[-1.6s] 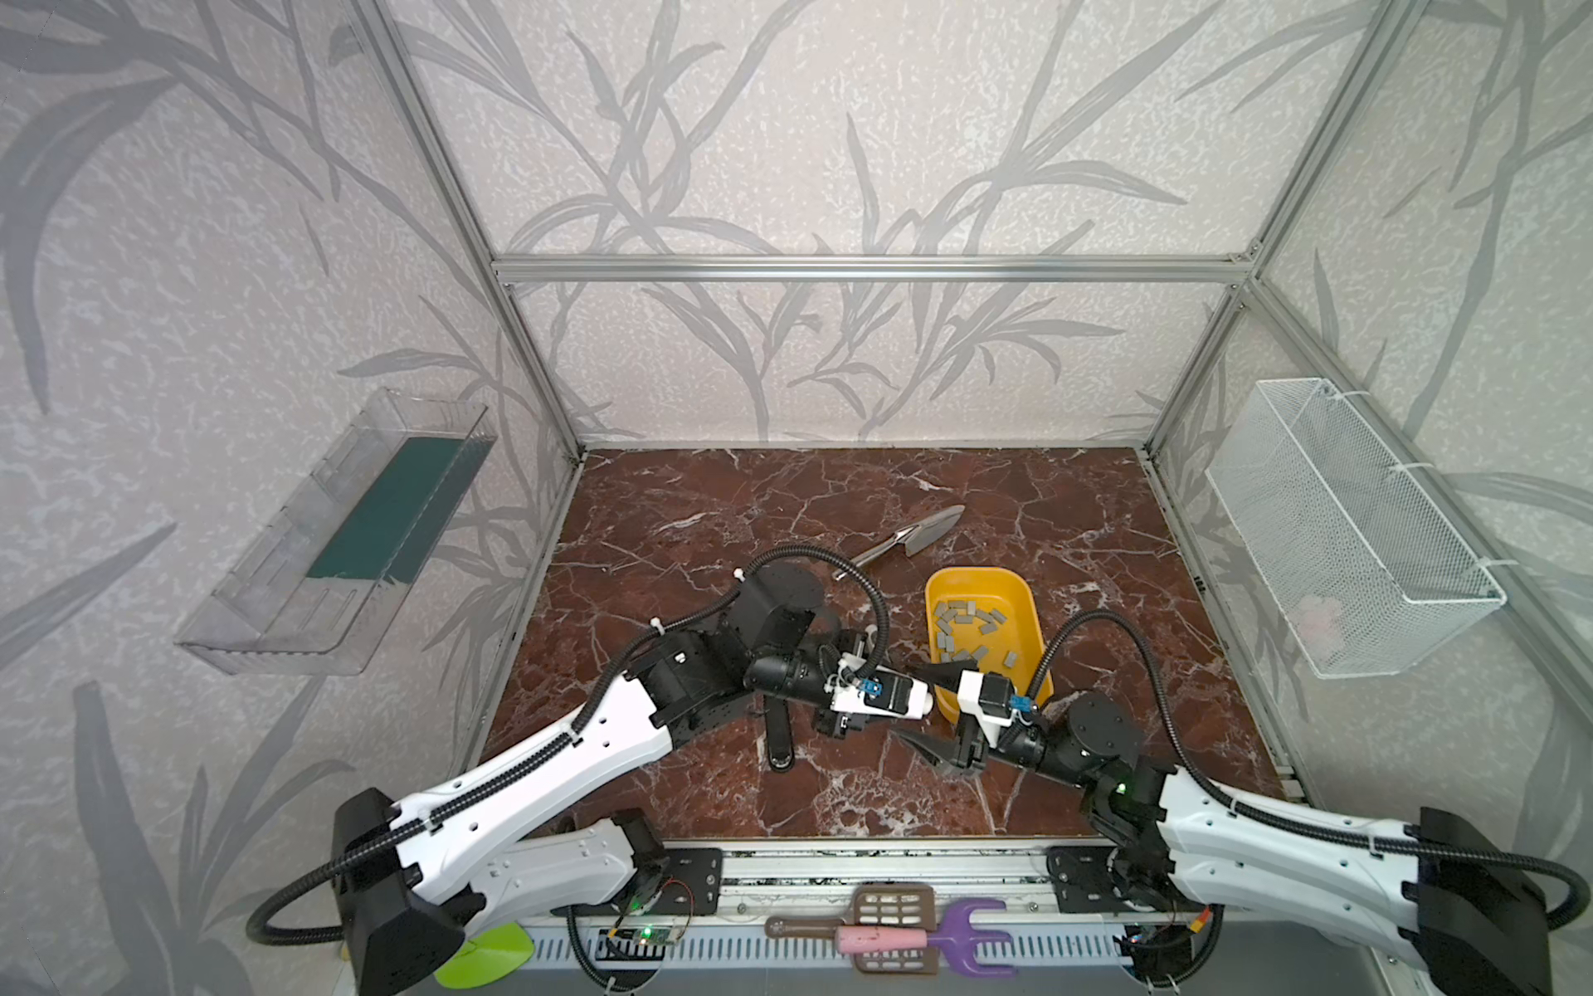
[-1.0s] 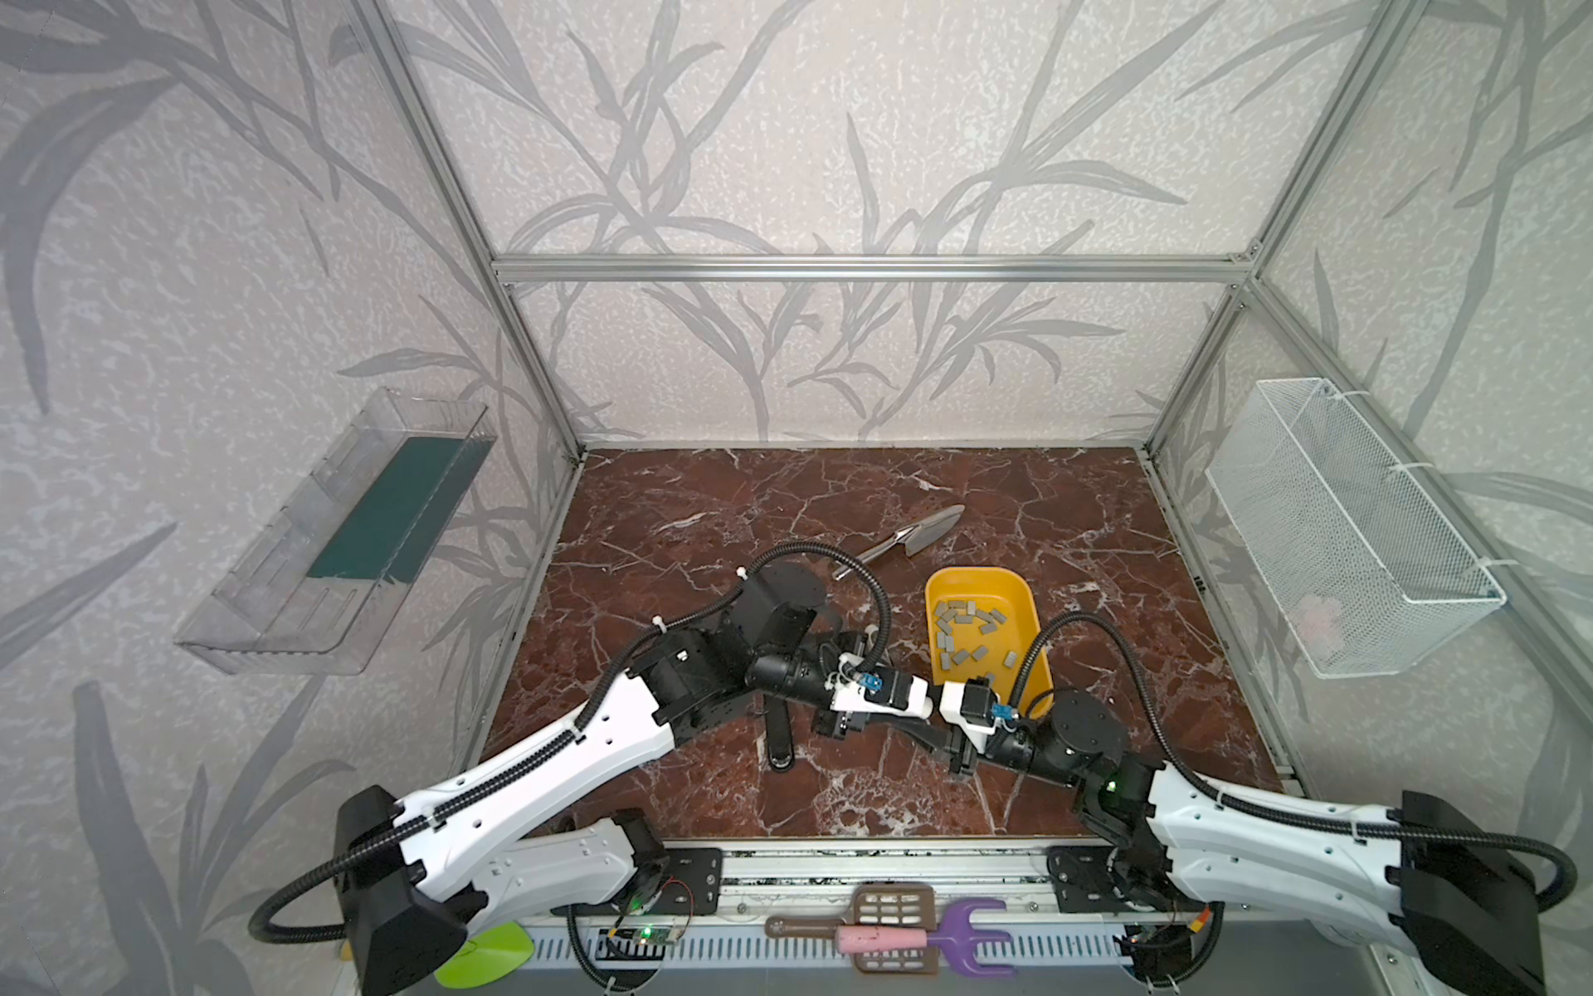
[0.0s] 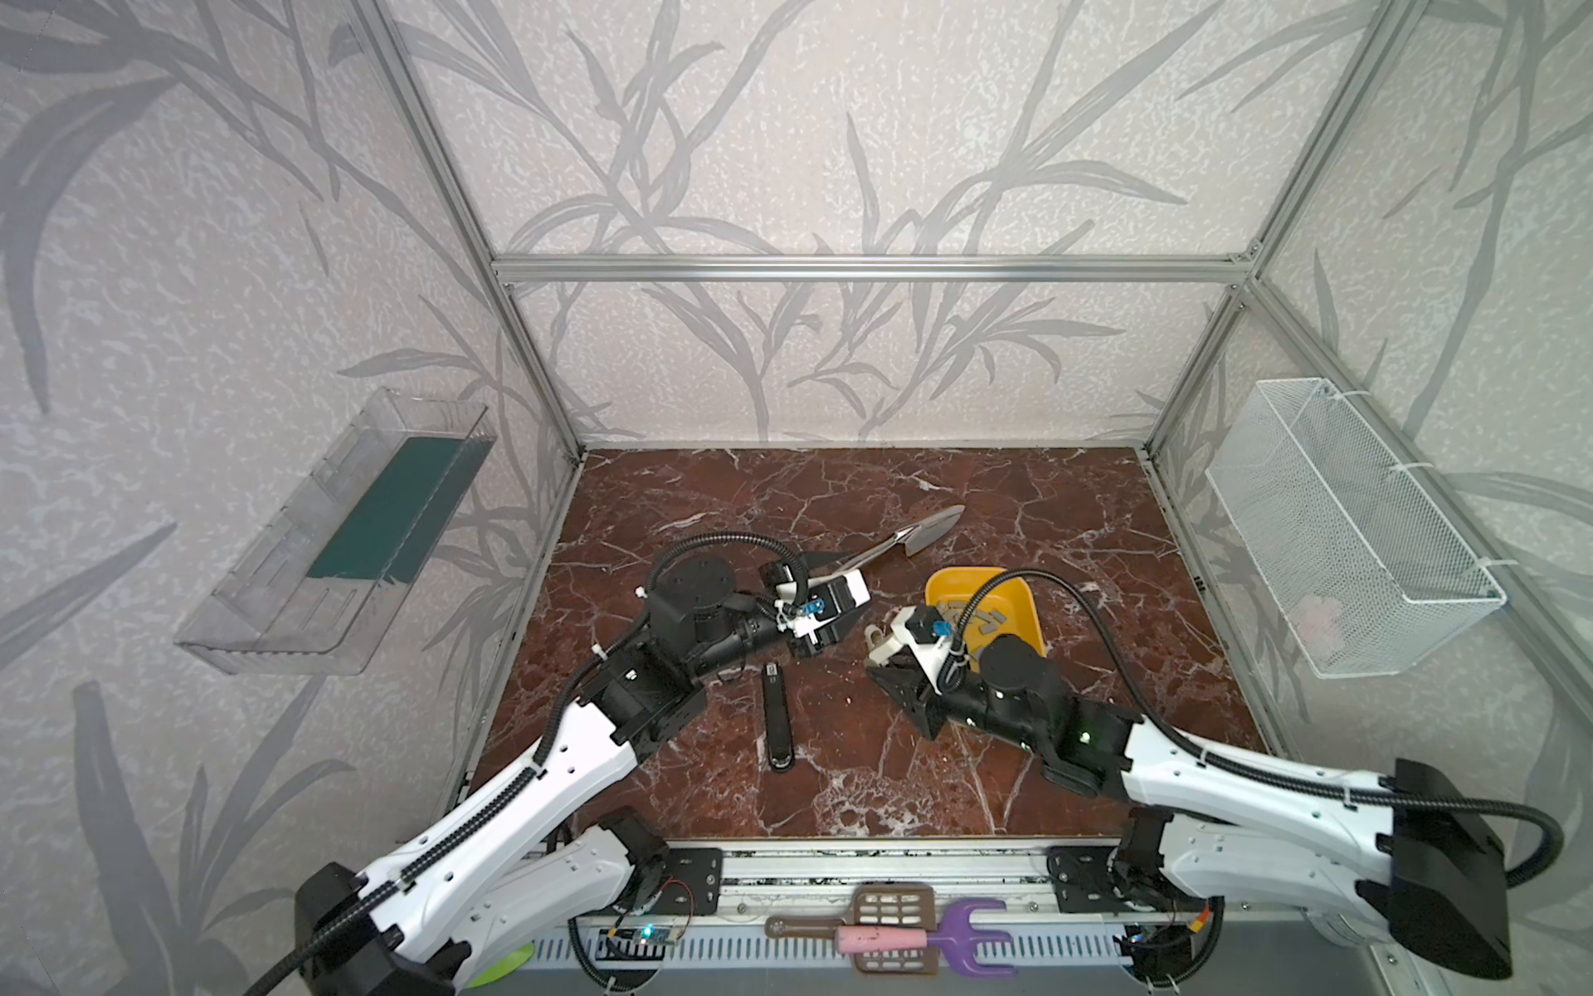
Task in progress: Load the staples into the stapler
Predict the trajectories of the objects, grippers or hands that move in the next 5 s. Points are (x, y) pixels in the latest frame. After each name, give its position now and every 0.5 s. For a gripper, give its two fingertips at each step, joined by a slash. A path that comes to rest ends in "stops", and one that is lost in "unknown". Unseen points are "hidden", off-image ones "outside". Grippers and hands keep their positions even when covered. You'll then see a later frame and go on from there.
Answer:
small beige stapler piece: (884, 645) (849, 659) (830, 667) (836, 673) (843, 683) (849, 691) (851, 695) (851, 695) (851, 695) hidden hidden
robot's left gripper: (858, 554)/(875, 597) (800, 504)/(825, 538) (795, 500)/(821, 534) (798, 506)/(823, 541) (788, 502)/(833, 561) (788, 500)/(826, 560) (799, 519)/(821, 574) (791, 615)/(768, 668) (779, 721)/(743, 749) (797, 719)/(773, 733) (799, 727)/(787, 734)
robot's right gripper: (868, 672)/(878, 657) (834, 703)/(845, 691) (836, 708)/(848, 697) (842, 711)/(862, 694) (845, 713)/(876, 686) (845, 732)/(873, 711) (845, 729)/(871, 710) (887, 683)/(925, 657) (907, 668)/(948, 640) (895, 678)/(933, 649) (892, 682)/(930, 651)

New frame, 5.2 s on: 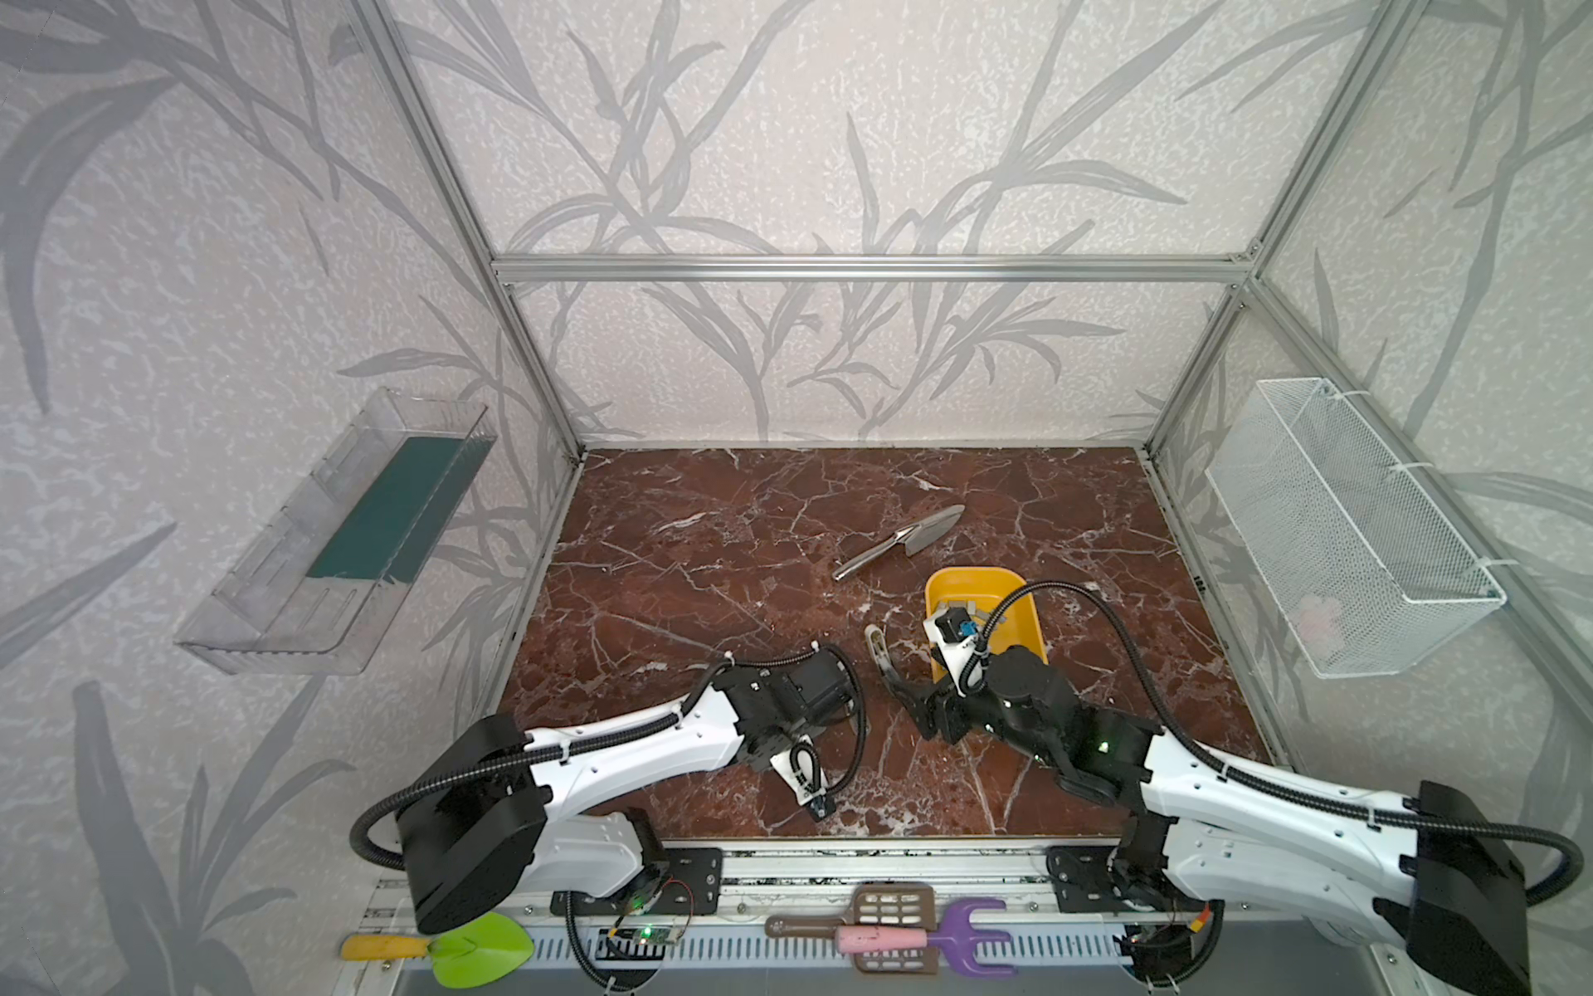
black stapler: hidden (777, 715) hidden hidden hidden hidden hidden hidden hidden hidden (832, 603)
robot's left gripper: (801, 727)/(786, 736) (817, 725)/(795, 742) (819, 732)/(807, 742) (834, 738)/(824, 750) (851, 728)/(816, 781) (831, 753)/(820, 766) (853, 702)/(846, 718) (860, 568)/(863, 586) (843, 535)/(854, 549) (832, 527)/(845, 541) (853, 556)/(864, 570)
robot's right gripper: (892, 683)/(929, 653) (890, 686)/(926, 654) (889, 686)/(926, 655) (890, 685)/(927, 654) (896, 676)/(933, 646) (896, 676)/(933, 647) (907, 665)/(944, 640) (919, 660)/(960, 638) (953, 636)/(992, 623) (908, 616)/(944, 600) (900, 626)/(930, 608)

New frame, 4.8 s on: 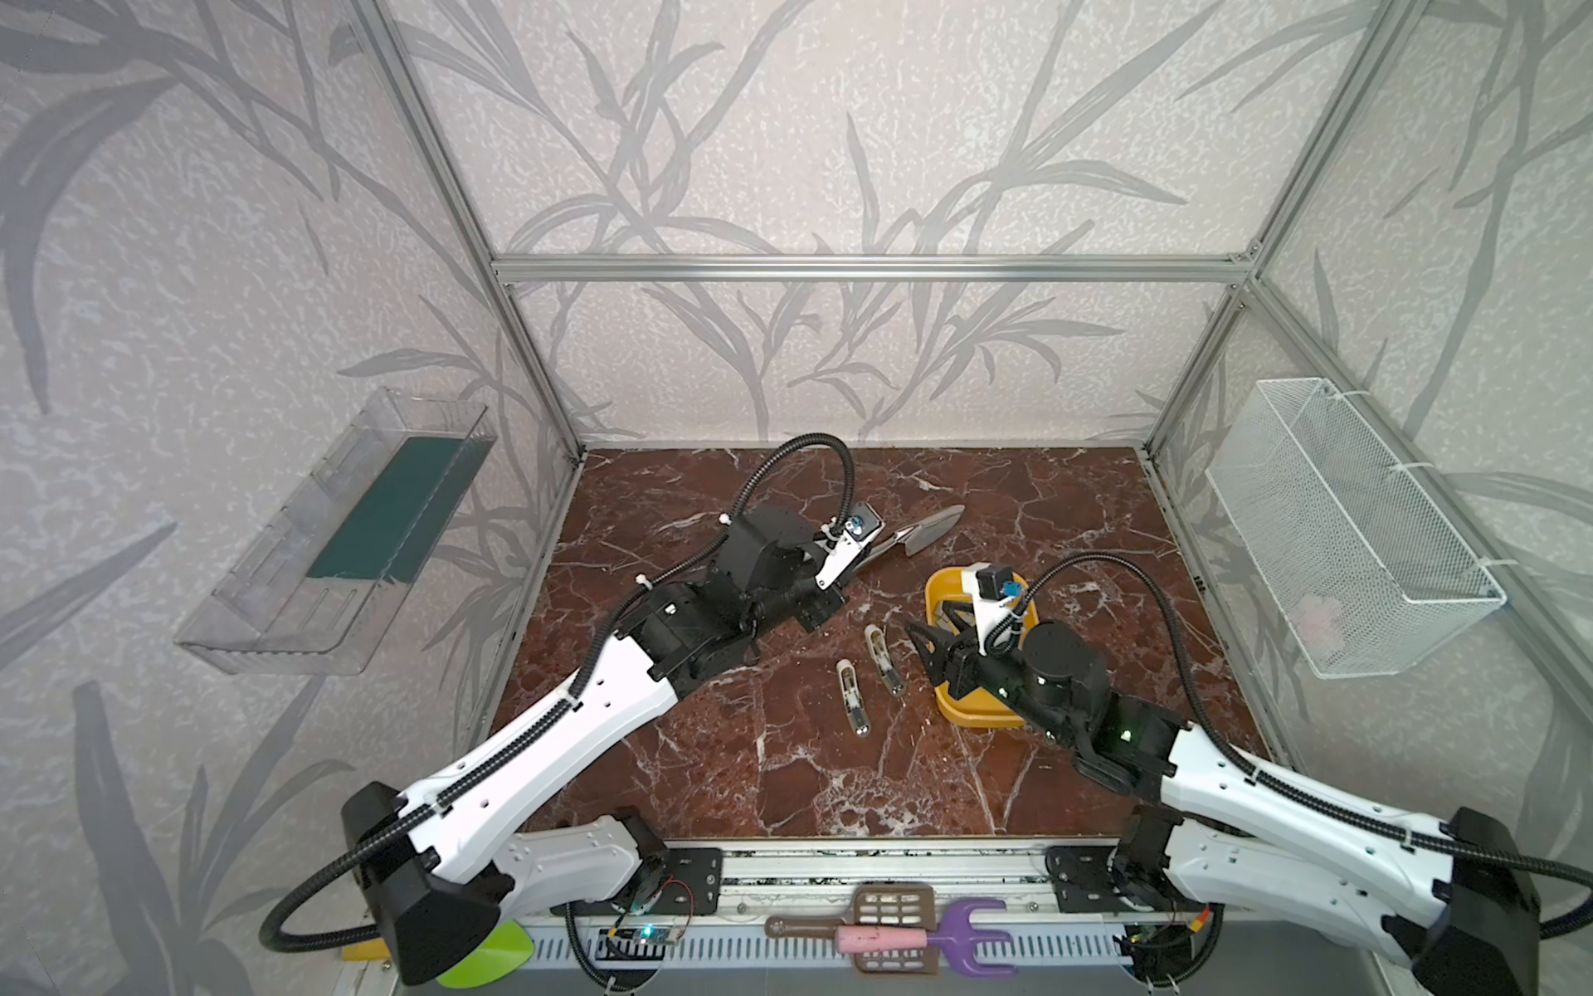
black stapler: (829, 600) (838, 608) (846, 615) (861, 630) (874, 657) (874, 655) (861, 650) (857, 646) (854, 637) (816, 625) (811, 627)
robot's left gripper: (841, 546)/(853, 561) (865, 572)/(874, 587) (873, 578)/(882, 594) (891, 595)/(898, 612) (902, 630)/(906, 649) (899, 627)/(904, 646) (882, 620)/(888, 640) (872, 618)/(878, 636) (848, 598)/(855, 617) (833, 579)/(841, 598) (832, 577)/(839, 598)
robot's right gripper: (907, 622)/(940, 605) (900, 634)/(929, 615) (912, 631)/(940, 610) (906, 629)/(933, 611) (913, 624)/(935, 610) (912, 621)/(916, 619) (916, 608)/(920, 607) (916, 606)/(920, 606) (926, 596)/(929, 596) (932, 612)/(948, 614) (931, 617)/(955, 612)

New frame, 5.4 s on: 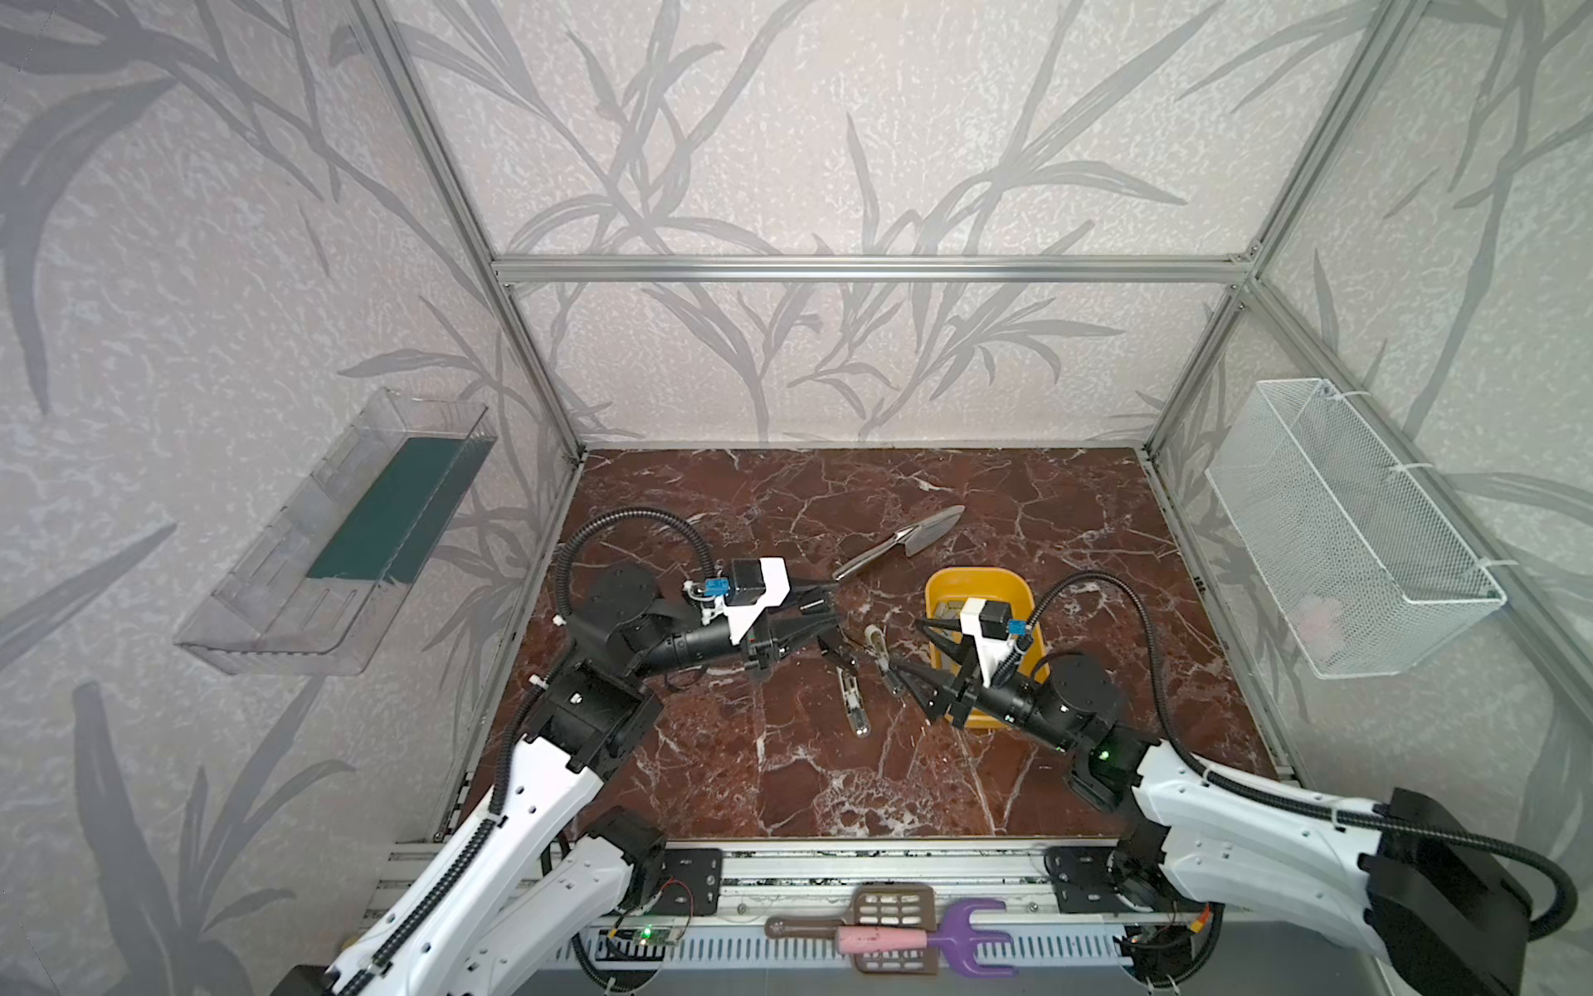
black stapler: (819, 635) (822, 640) (828, 651) (834, 665) (836, 666) (838, 667) (842, 667) (849, 667) (856, 663) (881, 647) (830, 678)
robot's left gripper: (837, 592)/(842, 614) (844, 605)/(847, 627) (841, 593)/(845, 615) (844, 613)/(846, 636) (851, 627)/(851, 651) (854, 633)/(853, 657) (854, 638)/(852, 662) (832, 598)/(841, 658) (748, 521)/(794, 571) (712, 503)/(767, 542) (687, 495)/(748, 527)
robot's right gripper: (892, 660)/(914, 622) (872, 694)/(890, 637) (884, 692)/(903, 628) (880, 698)/(896, 636) (857, 714)/(863, 657) (841, 728)/(842, 683) (836, 722)/(838, 694) (841, 710)/(845, 685) (838, 703)/(852, 687) (869, 666)/(888, 656) (832, 707)/(853, 696)

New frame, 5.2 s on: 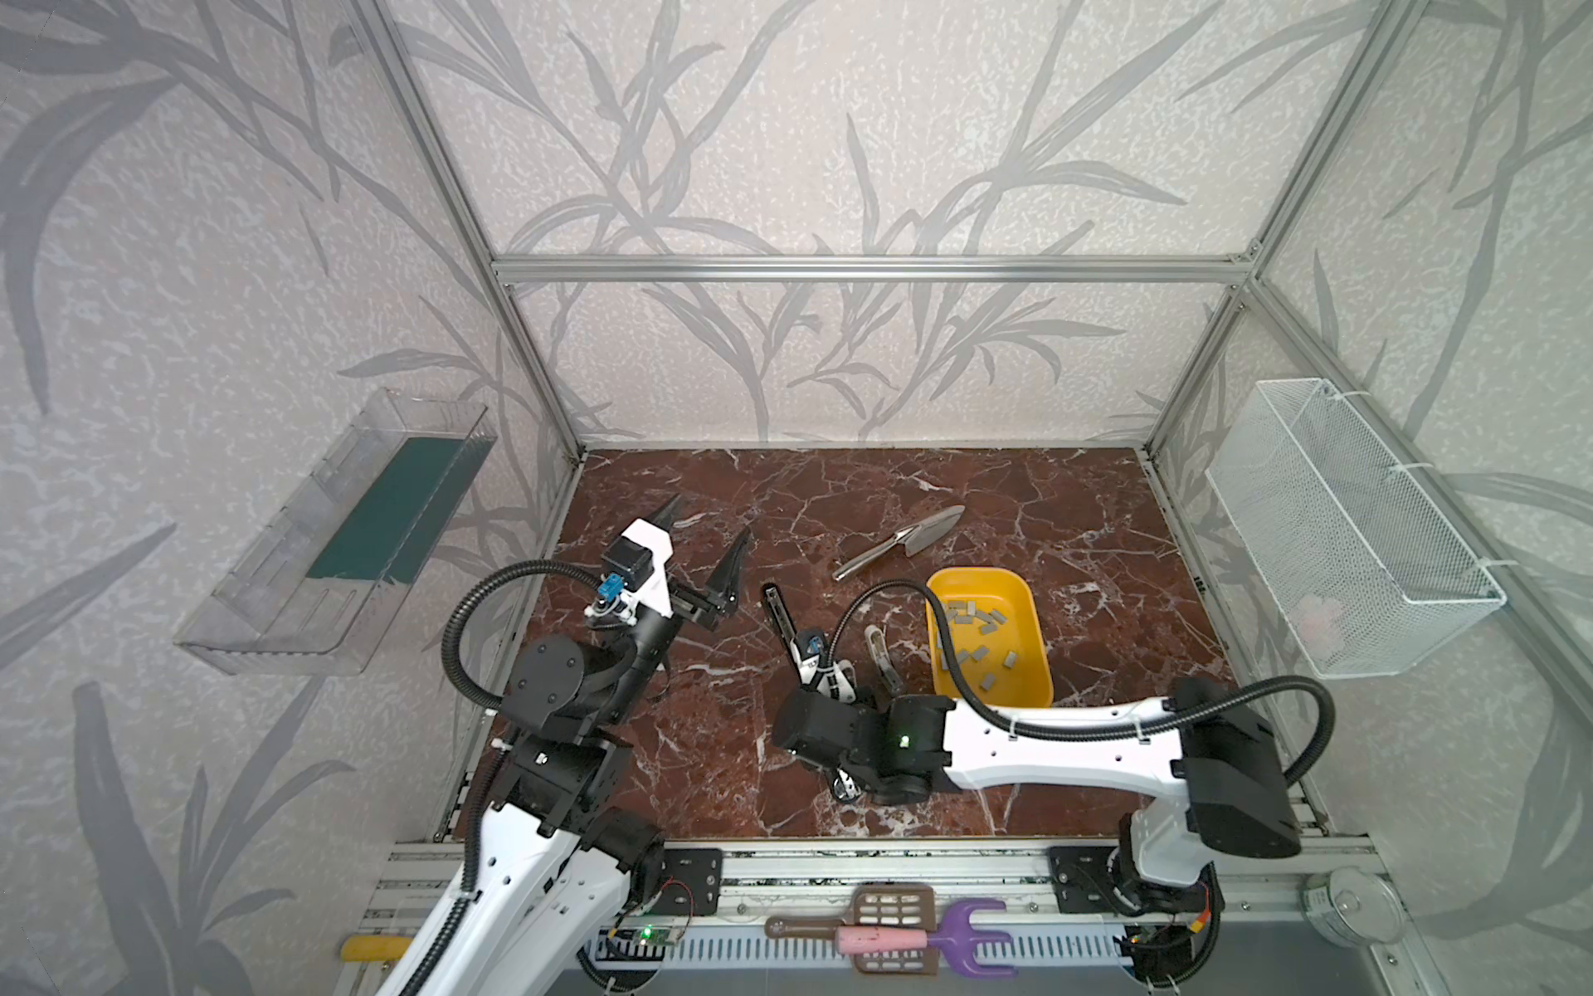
yellow tray of staples: (986, 645) (986, 645) (986, 645) (986, 645) (986, 645) (986, 645) (986, 645) (986, 645) (986, 649) (988, 667) (991, 690)
robot's left gripper: (686, 495)/(747, 527) (687, 496)/(747, 529) (691, 498)/(750, 531) (692, 498)/(751, 532) (641, 473)/(710, 478) (625, 566)/(691, 552) (640, 607)/(697, 578) (590, 654)/(648, 611) (579, 681)/(637, 632) (604, 692)/(665, 652) (618, 681)/(679, 647)
robot's right gripper: (799, 704)/(820, 694) (792, 693)/(812, 686) (792, 694)/(811, 686) (788, 686)/(808, 679) (776, 683)/(818, 665) (840, 635)/(899, 614) (948, 600)/(1009, 605) (980, 632)/(1017, 633) (980, 682)/(1010, 684) (976, 717)/(1006, 716) (986, 754)/(1018, 750)

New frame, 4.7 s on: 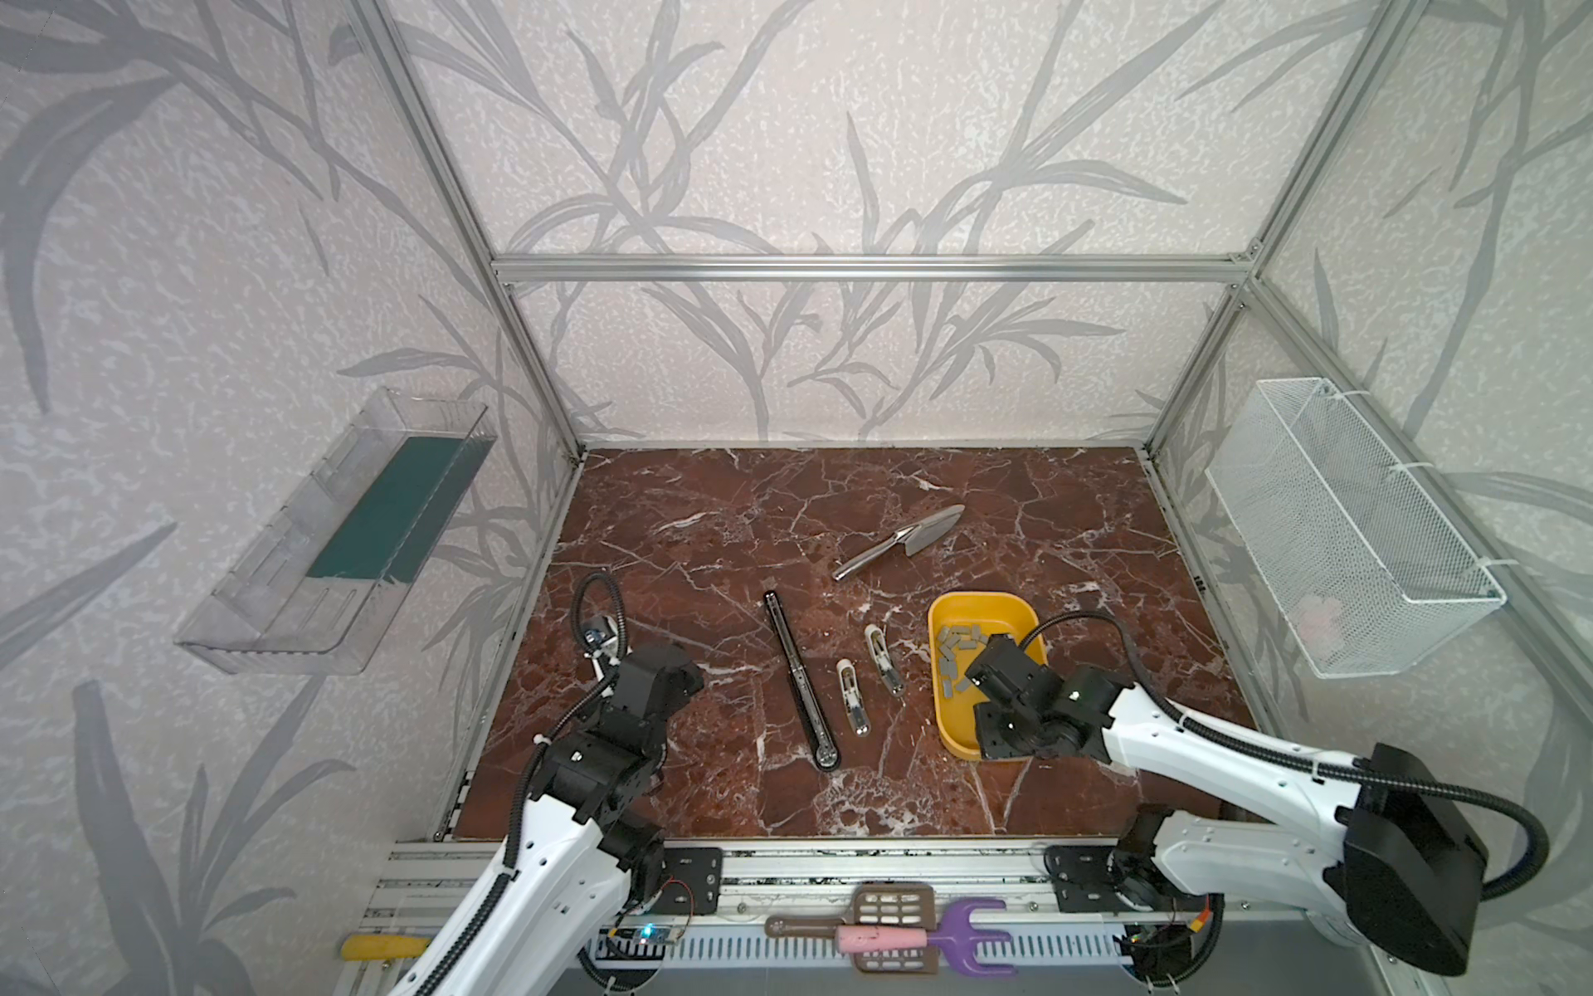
robot's left gripper: (613, 687)/(675, 650) (620, 680)/(680, 648) (650, 669)/(709, 647) (665, 657)/(725, 639) stops
robot's right gripper: (977, 734)/(1008, 731) (993, 759)/(1025, 755) (982, 689)/(1025, 687) (979, 660)/(1020, 659) (973, 654)/(1007, 649) (976, 656)/(1000, 661) (987, 667)/(1005, 676) (975, 653)/(994, 662) (979, 659)/(998, 665) stops

